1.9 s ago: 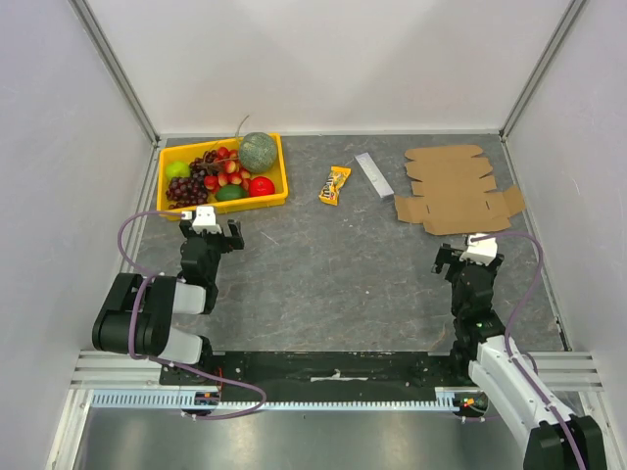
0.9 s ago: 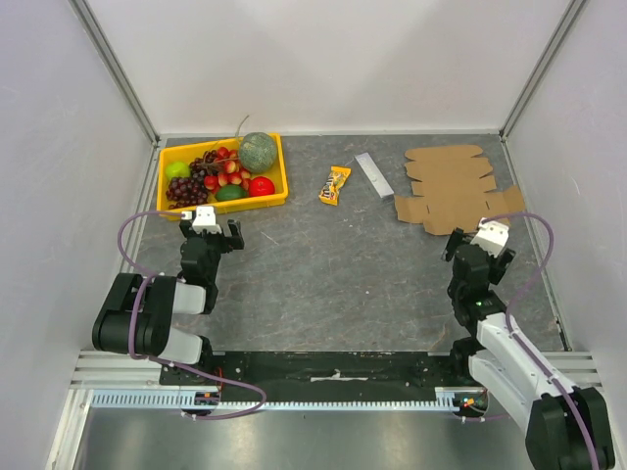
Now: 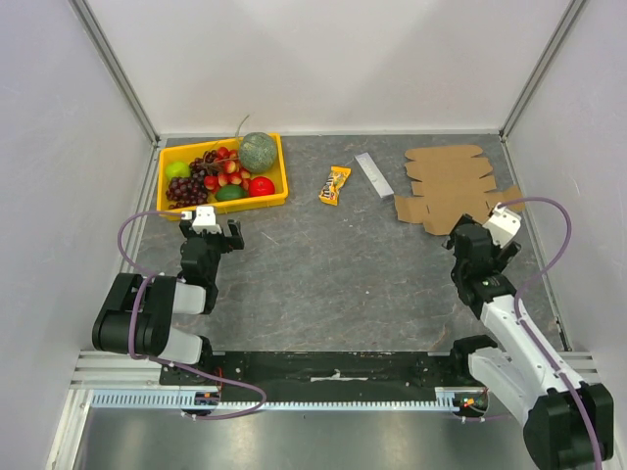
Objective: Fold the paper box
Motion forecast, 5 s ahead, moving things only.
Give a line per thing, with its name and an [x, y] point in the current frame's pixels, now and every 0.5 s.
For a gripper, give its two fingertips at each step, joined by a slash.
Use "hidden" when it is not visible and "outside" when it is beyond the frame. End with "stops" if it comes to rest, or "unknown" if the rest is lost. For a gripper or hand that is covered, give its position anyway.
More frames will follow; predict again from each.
robot's right gripper: [462, 235]/[492, 252] [453, 235]/[481, 253] [440, 237]/[466, 253] [437, 239]/[463, 254] [437, 238]/[463, 254] [441, 238]/[466, 255] [441, 238]/[466, 256] [440, 247]/[465, 264] [444, 246]/[469, 265] [460, 238]/[476, 262] [464, 232]/[476, 257]

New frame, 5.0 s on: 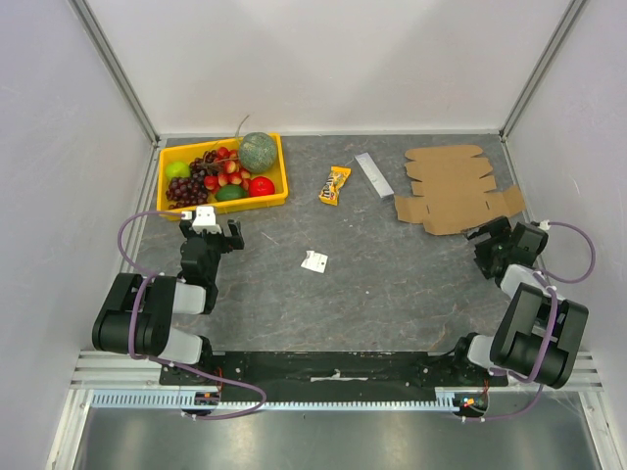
brown cardboard box blank: [454, 191] [454, 191] [454, 191] [454, 191] [453, 188] [451, 187] [468, 191] [485, 196] [480, 199] stops
small white packet: [315, 261] [315, 261] [315, 261] [315, 261] [315, 261] [315, 261] [315, 261] [315, 261] hidden [307, 258] [280, 248]
robot's left gripper: [207, 222]/[237, 221] [207, 222]/[237, 221] [207, 222]/[237, 221] [207, 222]/[237, 221] [207, 222]/[237, 221] [207, 222]/[237, 221] [213, 210]/[245, 207] [287, 236]/[309, 241] [308, 261]/[328, 266] [299, 254]/[318, 258] [263, 242]/[279, 242]
robot's right gripper: [464, 232]/[475, 257] [466, 228]/[474, 252] [470, 220]/[472, 242] [467, 214]/[470, 233] [461, 217]/[462, 226] [456, 223]/[456, 223] [472, 221]/[472, 221] [488, 225]/[488, 225] [484, 228]/[484, 228] stops

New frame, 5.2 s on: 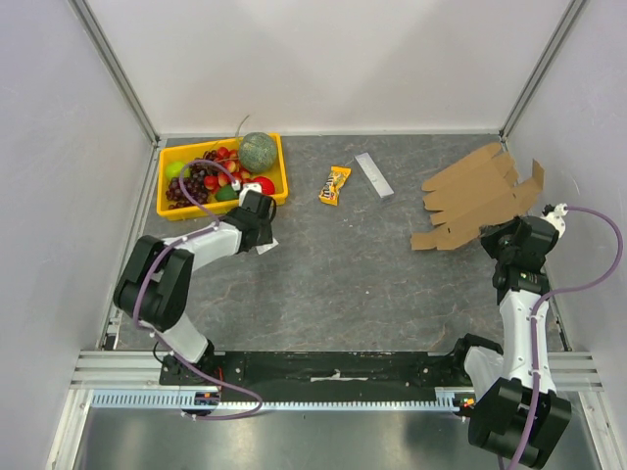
brown cardboard box blank: [477, 199] [513, 173] [418, 127] [343, 203] [332, 243] [338, 236] [330, 251] [327, 259] [328, 261] [331, 261] [338, 262]
robot's left gripper: [248, 239]/[265, 237] [248, 227]/[276, 224] [247, 215]/[277, 212] [229, 183]/[263, 185] [242, 175]/[274, 187] [257, 173]/[287, 188] [274, 192]/[299, 212] [282, 192]/[304, 214] [293, 191]/[304, 204] [302, 200]/[303, 201] [303, 202]/[303, 202]
robot's right gripper: [483, 228]/[483, 228] [507, 182]/[507, 182] [438, 145]/[438, 145] [357, 221]/[357, 221] [364, 224]/[364, 224] [373, 218]/[373, 218] [366, 230]/[366, 230] [363, 235]/[363, 235] [363, 237]/[363, 237] stops

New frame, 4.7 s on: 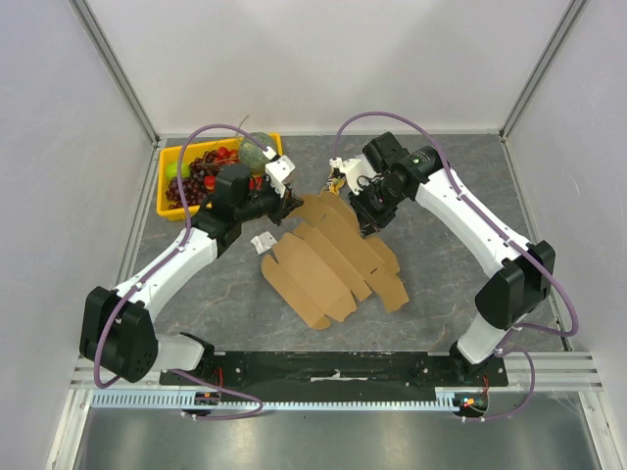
brown cardboard box blank: [332, 261] [341, 262] [346, 265] [345, 271] [346, 274] [354, 271] [357, 274] [354, 290] [352, 300] stops
robot's left gripper: [302, 201]/[302, 201] [304, 203]/[304, 203] [303, 212]/[303, 212] [303, 220]/[303, 220] [302, 234]/[303, 235] [290, 231]/[297, 235] [279, 223]/[294, 230] [293, 227]/[303, 233] [301, 222]/[309, 227] [309, 221]/[309, 221] [316, 235]/[316, 235]
robot's right gripper: [362, 235]/[363, 235] [359, 239]/[362, 236] [356, 225]/[359, 221] [357, 227]/[357, 227] [363, 227]/[363, 227] [367, 227]/[367, 227] [365, 232]/[365, 232] [358, 244]/[358, 244] [356, 254]/[356, 254] stops

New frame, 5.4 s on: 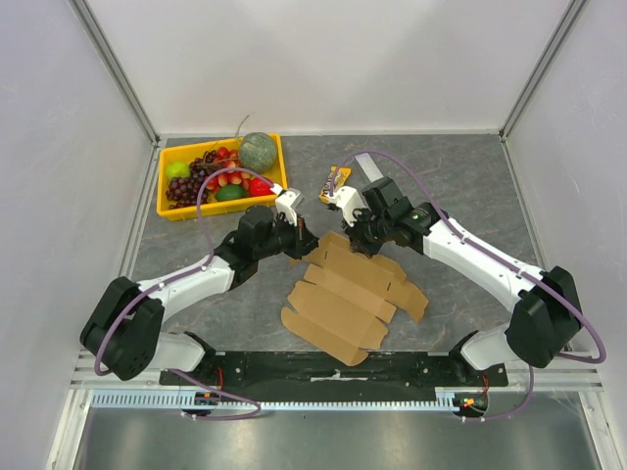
robot's left gripper: [322, 242]/[322, 242] [332, 249]/[332, 249] [338, 250]/[338, 250] [325, 248]/[325, 248] [301, 265]/[301, 265] [298, 276]/[298, 276] [306, 273]/[306, 273] [313, 274]/[313, 274] [320, 281]/[320, 281] [327, 286]/[327, 286] [325, 269]/[325, 269]

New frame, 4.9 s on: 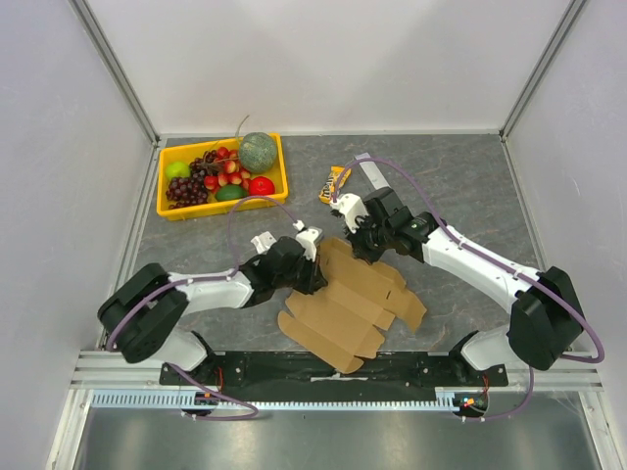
brown cardboard box blank: [348, 304] [356, 299] [354, 298] [360, 301] [357, 296] [359, 305] stops
robot's left gripper: [326, 282]/[326, 282] [306, 238]/[307, 238] [267, 225]/[281, 225] [290, 231]/[298, 233] [308, 244]/[315, 248] [311, 253]/[317, 258] [318, 258]/[325, 267] [323, 259]/[329, 273] [307, 238]/[316, 254] [301, 236]/[310, 243] [315, 243]/[324, 257]
robot's right gripper: [354, 255]/[354, 255] [363, 251]/[363, 251] [355, 252]/[355, 252] [360, 251]/[360, 251] [357, 251]/[357, 251] [361, 252]/[361, 252] [364, 251]/[364, 251] [368, 253]/[368, 253] [370, 251]/[370, 251] [368, 249]/[368, 249] [364, 250]/[364, 250]

